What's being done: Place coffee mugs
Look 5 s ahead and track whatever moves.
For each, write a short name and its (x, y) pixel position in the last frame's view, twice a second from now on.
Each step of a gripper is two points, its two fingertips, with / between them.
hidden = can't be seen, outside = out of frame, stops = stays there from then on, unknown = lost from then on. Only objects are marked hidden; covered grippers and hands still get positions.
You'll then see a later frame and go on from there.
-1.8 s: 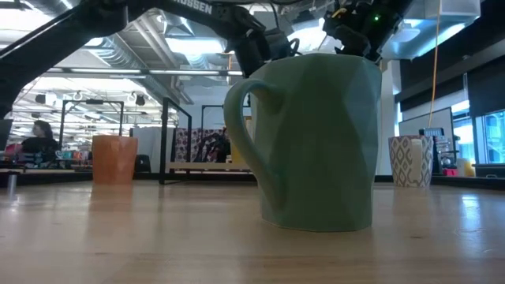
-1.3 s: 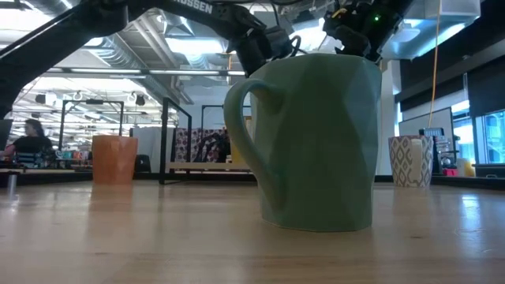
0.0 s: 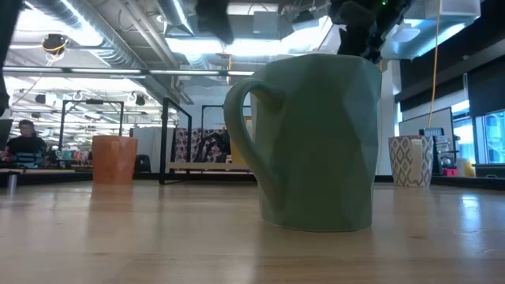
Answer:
red and white patterned mug: hidden hidden hidden hidden hidden hidden hidden hidden (122, 5) (175, 23) (206, 66)
robot's left gripper: (232, 45)/(232, 43) (181, 49)/(181, 46) (128, 18)/(125, 13) (69, 15)/outside outside outside outside outside outside (183, 23)/(183, 22) (202, 68)/(202, 68)
robot's right gripper: (329, 77)/(332, 79) (306, 46)/(308, 53) (262, 7)/(264, 18) (267, 1)/(270, 15) (341, 38)/(340, 49) (363, 44)/(358, 53) (360, 45)/(356, 53) (348, 47)/(345, 53) (333, 16)/(332, 21) (358, 31)/(356, 35) (370, 57)/(369, 60)

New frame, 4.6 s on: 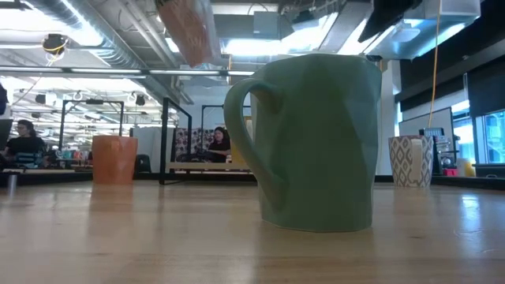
red and white patterned mug: (188, 28) (208, 77) (212, 110) (213, 126) (212, 140) stops
robot's left gripper: (188, 31)/(188, 31) (205, 76)/(205, 76) (213, 106)/(213, 106) (213, 123)/(213, 123) (216, 132)/(216, 132) (221, 132)/(220, 132) (221, 135)/(219, 135) (219, 133)/(217, 134) (222, 121)/(221, 122) (233, 75)/(234, 74) (223, 18)/(223, 13)
robot's right gripper: (362, 37)/(360, 41) (367, 59)/(367, 61) (369, 82)/(370, 84) (368, 81)/(368, 83) (360, 74)/(360, 77) (360, 74)/(360, 76) (360, 74)/(360, 76) (359, 74)/(360, 76) (359, 74)/(359, 76) (358, 73)/(358, 75) (363, 60)/(362, 65)

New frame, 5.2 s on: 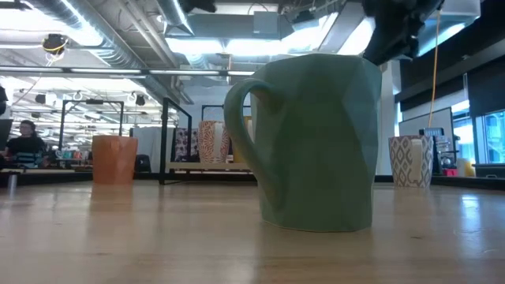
gray diamond-patterned mug: (411, 161) (411, 161) (412, 161) (419, 161) (422, 145) (401, 106) (380, 84) hidden hidden hidden hidden
robot's left gripper: (215, 11)/(214, 4) (175, 23)/(172, 18) (175, 30)/(173, 26) (179, 29)/(178, 25) stops
robot's right gripper: (362, 64)/(364, 69) (386, 97)/(400, 101) (397, 137)/(408, 136) (408, 152)/(414, 152) (414, 139)/(414, 139) (405, 87)/(405, 87) (348, 68)/(348, 68) (329, 105)/(330, 105) (329, 128)/(329, 128) (328, 129)/(328, 129) (327, 125)/(329, 124)

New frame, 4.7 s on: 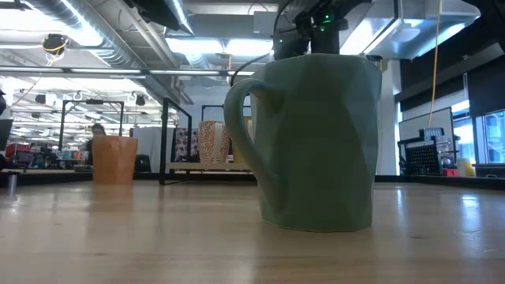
green faceted mug: (309, 142) (309, 142) (309, 142) (309, 142) (309, 142) (309, 142) (308, 142) (302, 143) (298, 144) (302, 136) (303, 121)
robot's left gripper: (179, 29)/(178, 25) (179, 29)/(178, 25) (179, 27)/(177, 22) (188, 31)/(186, 23) (239, 16)/(237, 1) (291, 38)/(295, 20) (300, 105)/(304, 96) (303, 120)/(304, 118) (304, 83)/(308, 75) (288, 141)/(292, 136) (302, 94)/(303, 94)
robot's right gripper: (328, 129)/(329, 129) (326, 123)/(328, 122) (311, 90)/(313, 92) (335, 10)/(333, 22) outside/(486, 10) outside outside outside outside outside outside

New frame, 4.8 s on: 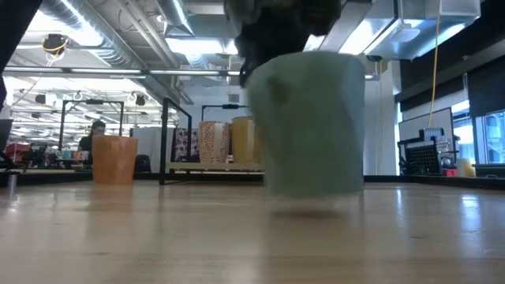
green faceted mug: (307, 125) (298, 115) (291, 113) (293, 134) (294, 138) stops
robot's left gripper: (300, 123)/(301, 122) (293, 87)/(294, 87) (276, 107)/(277, 107) (281, 124)/(282, 124) (281, 129)/(283, 129) (280, 129)/(283, 128) (280, 128)/(282, 128) (280, 129)/(283, 128) (276, 124)/(283, 123) (291, 71)/(297, 67) outside

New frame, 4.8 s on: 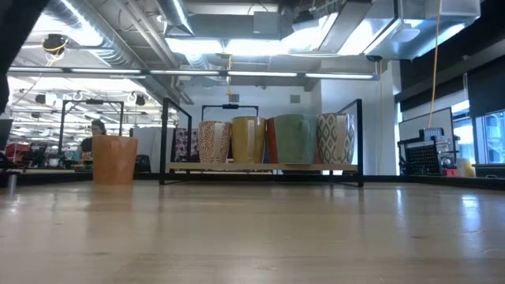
lavender faceted mug: hidden hidden hidden hidden hidden hidden (404, 139) (316, 147) (308, 153) (308, 153) (303, 152)
robot's left gripper: (294, 9)/(299, 3) outside outside outside outside outside outside (177, 6)/outside (183, 6)/outside (245, 51)/(256, 32) (251, 126)/(265, 116)
robot's right gripper: outside outside outside outside outside outside (392, 86)/(392, 86) (319, 103)/(319, 103) (293, 91)/(297, 99) (363, 2)/(364, 18) (434, 14)/(434, 27)

